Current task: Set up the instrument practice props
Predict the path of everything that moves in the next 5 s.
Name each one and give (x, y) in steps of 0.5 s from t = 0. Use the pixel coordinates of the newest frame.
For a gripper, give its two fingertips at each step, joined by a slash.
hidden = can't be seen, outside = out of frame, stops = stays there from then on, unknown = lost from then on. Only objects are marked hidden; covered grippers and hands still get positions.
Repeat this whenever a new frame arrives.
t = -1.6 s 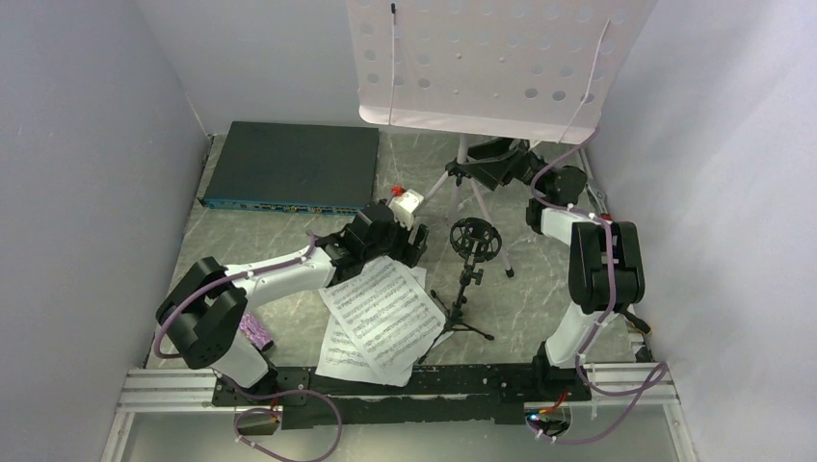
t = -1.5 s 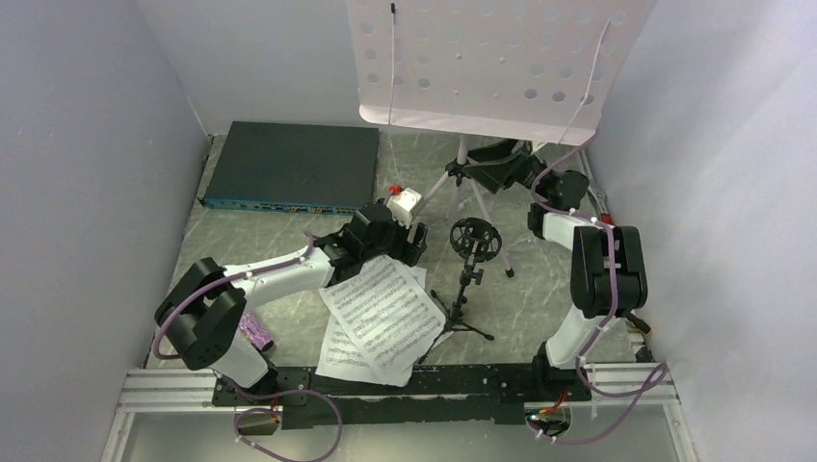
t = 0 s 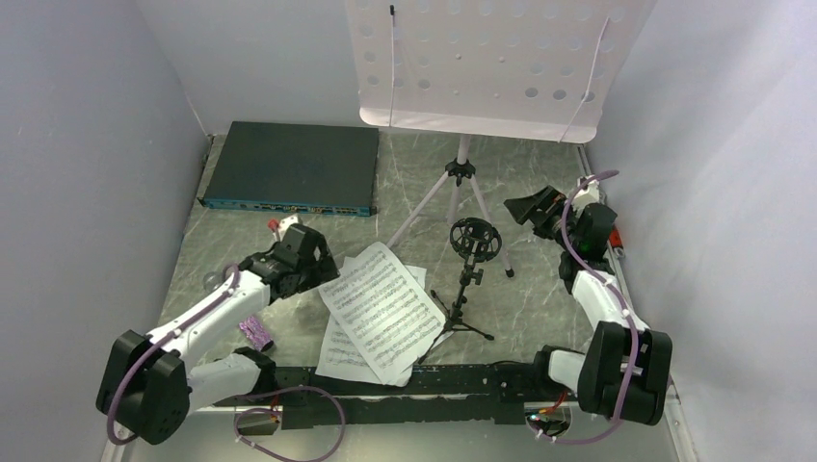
sheet music page: (382, 311) (382, 311) (382, 310) (381, 305) (381, 299) (383, 300) (379, 280) (372, 249) (371, 237) (370, 246) (372, 239)
robot's left gripper: (301, 285)/(333, 272) (321, 292)/(345, 277) (318, 296)/(344, 281) (345, 277)/(351, 274) (345, 259)/(345, 259) (343, 257)/(343, 257) (351, 245)/(351, 245) (344, 227)/(344, 227) (338, 222)/(338, 222) (331, 237)/(331, 237) (335, 223)/(335, 223)
robot's right gripper: (507, 201)/(528, 212) (523, 195)/(548, 212) (525, 194)/(550, 211) (522, 184)/(549, 197) (524, 189)/(554, 195) (513, 198)/(543, 196) (494, 216)/(516, 196) (481, 241)/(497, 203) (422, 231)/(433, 196) (398, 225)/(413, 192) (401, 229)/(402, 228)

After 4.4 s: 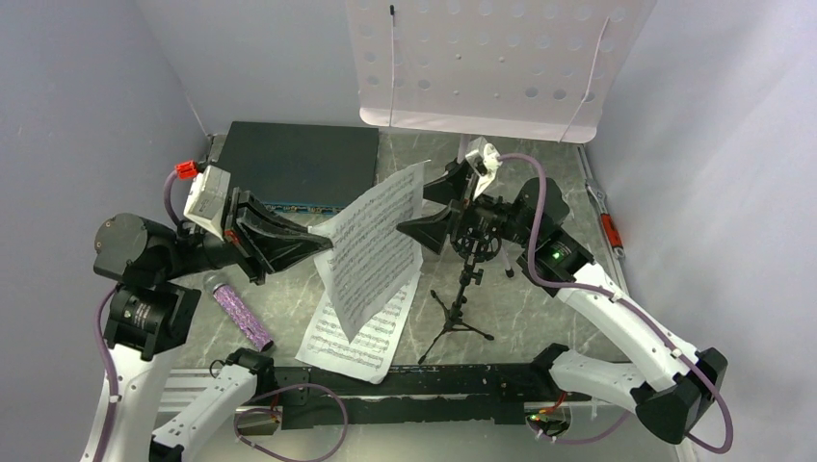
sheet music page: (370, 246) (372, 240) (375, 227) (373, 210) (366, 215) (359, 202) (362, 165) (383, 107) (411, 85) (431, 83) (434, 82)
robot's left gripper: (331, 236)/(331, 236) (335, 223)/(335, 223) (328, 203)/(346, 228) (349, 218)/(364, 236) (360, 227)/(361, 230) (348, 219)/(348, 219) (354, 181)/(354, 181) (370, 123)/(370, 123) (402, 104)/(402, 104) (422, 105)/(422, 105) (423, 105)/(423, 105)
robot's right gripper: (398, 225)/(413, 192) (401, 229)/(401, 228) (407, 222)/(407, 222) (412, 207)/(412, 207) (408, 208)/(409, 207) (403, 209)/(415, 181) (428, 175)/(456, 143) (511, 129)/(554, 114) (594, 99)/(642, 105) (561, 71)/(603, 76) (567, 72)/(602, 76)

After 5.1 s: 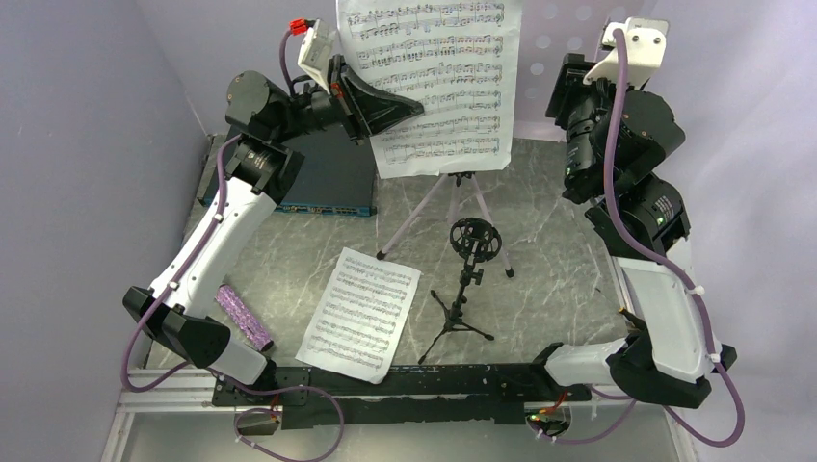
sheet music page: (434, 82) (435, 83) (445, 75) (460, 62) (479, 53) (503, 59) (518, 61) (534, 66) (546, 70) stops
robot's left gripper: (423, 105)/(423, 105) (423, 104)/(423, 104) (425, 100)/(425, 100) (453, 71)/(453, 71) (467, 49)/(467, 49) (487, 52)/(487, 52) (506, 69)/(506, 69) (511, 78)/(512, 81) (511, 85)/(513, 91) (491, 89)/(495, 98) (474, 87)/(480, 95)
robot's right gripper: (570, 71)/(604, 75) (591, 67)/(616, 71) (587, 73)/(589, 73) (583, 76)/(584, 76) (577, 84)/(579, 84) (569, 92)/(570, 92) (558, 91)/(559, 91) (549, 88)/(550, 87) (543, 91)/(554, 89) (544, 102)/(561, 97) (550, 109)/(571, 103)

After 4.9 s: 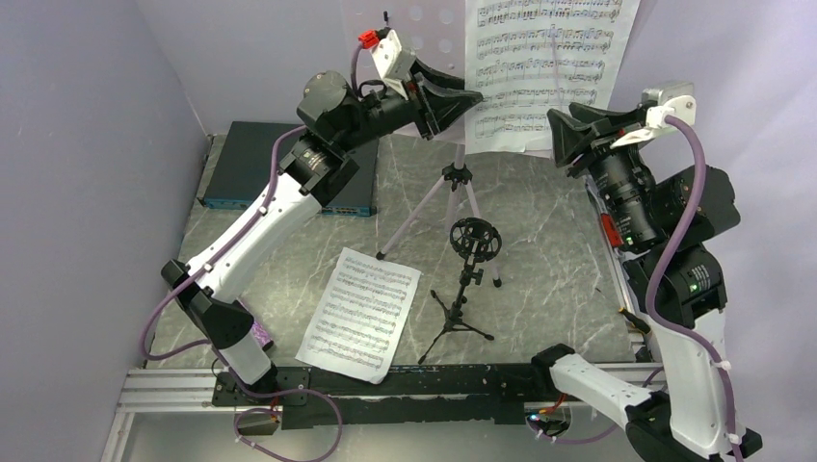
sheet music page: (359, 317) (359, 317) (359, 317) (359, 317) (359, 317) (360, 317) (364, 318) (364, 314) (351, 281) (355, 248) (366, 214)
robot's left gripper: (476, 84)/(481, 93) (439, 105)/(452, 122) (357, 189)/(384, 211) (329, 269)/(362, 275) (320, 271)/(349, 264) (329, 277)/(353, 270) (344, 278)/(361, 272) (352, 279)/(352, 279) (335, 242)/(335, 242) (319, 232)/(319, 232) (324, 188)/(324, 188)
robot's right gripper: (549, 108)/(569, 102) (546, 117)/(570, 110) (516, 147)/(536, 137) (497, 158)/(514, 148) (490, 158)/(506, 148) (485, 156)/(502, 147) (486, 155)/(502, 146) (486, 156)/(503, 146) (476, 164)/(499, 147) (464, 186)/(491, 149) (448, 192)/(466, 153)

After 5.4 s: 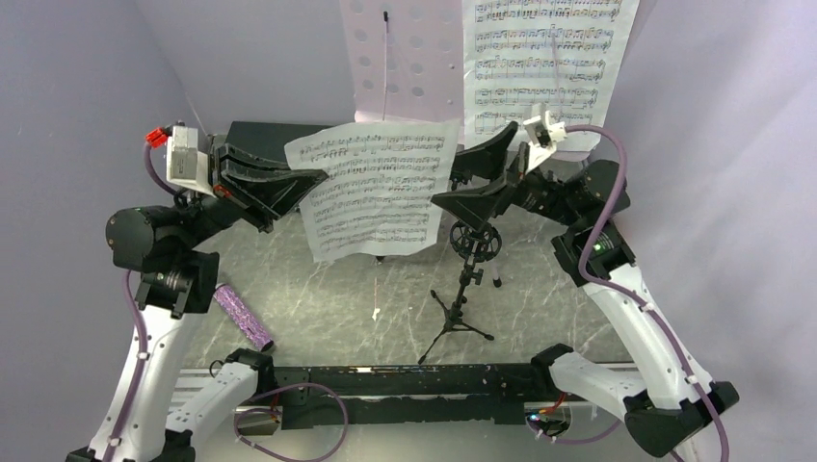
sheet music page: (374, 189) (384, 180) (404, 154) (445, 112) (495, 63) (493, 56) (524, 54) (526, 54) (523, 52) (495, 51) (486, 51)
robot's left gripper: (325, 168)/(325, 168) (334, 155)/(334, 155) (335, 142)/(346, 170) (332, 143)/(349, 166) (341, 114)/(357, 138) (353, 82)/(365, 98) (368, 75)/(376, 88) (378, 66)/(390, 78) (387, 58)/(394, 67) (391, 58)/(393, 60) (393, 59)/(393, 59)
robot's right gripper: (432, 195)/(443, 159) (422, 187)/(423, 181) (430, 170)/(430, 169) (473, 128)/(473, 128) (508, 75)/(508, 75) (515, 62)/(516, 61) (542, 59)/(543, 59) (543, 62)/(543, 62) (539, 60)/(539, 60) (513, 55)/(514, 55) (516, 52)/(516, 52)

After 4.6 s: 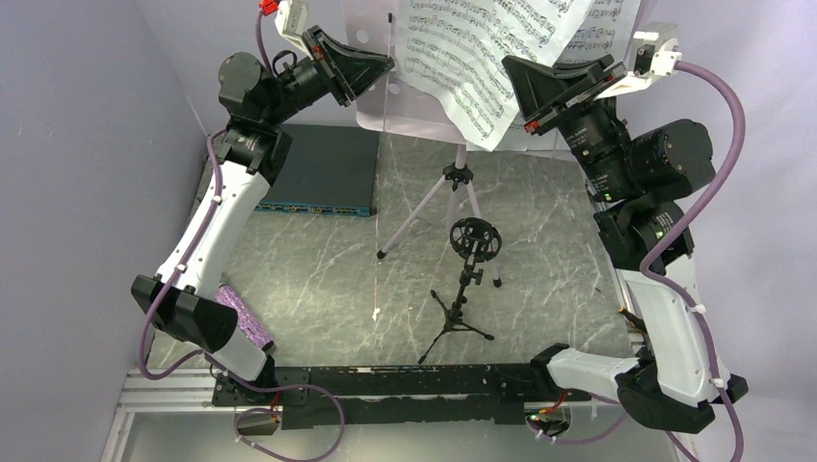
sheet music page: (485, 51) (486, 51) (481, 50) (464, 52) (442, 56) (420, 59) (416, 65) (414, 64) (413, 65) (412, 64) (406, 65)
robot's left gripper: (392, 59)/(392, 59) (391, 61)/(391, 61) (388, 65)/(388, 65) (388, 67)/(388, 67) (390, 69)/(390, 69) (391, 69)/(391, 69) (385, 69)/(392, 79) (366, 79)/(380, 95) (345, 87)/(362, 97) (325, 89)/(349, 100) (346, 97)/(364, 110)
robot's right gripper: (509, 55)/(509, 55) (516, 51)/(517, 51) (507, 49)/(507, 49) (497, 41)/(498, 41) (474, 36)/(475, 36) (449, 46)/(450, 46) (438, 53)/(440, 52) (440, 72)/(452, 67) (441, 84)/(445, 82) (448, 76)/(448, 75) (453, 62)/(453, 62)

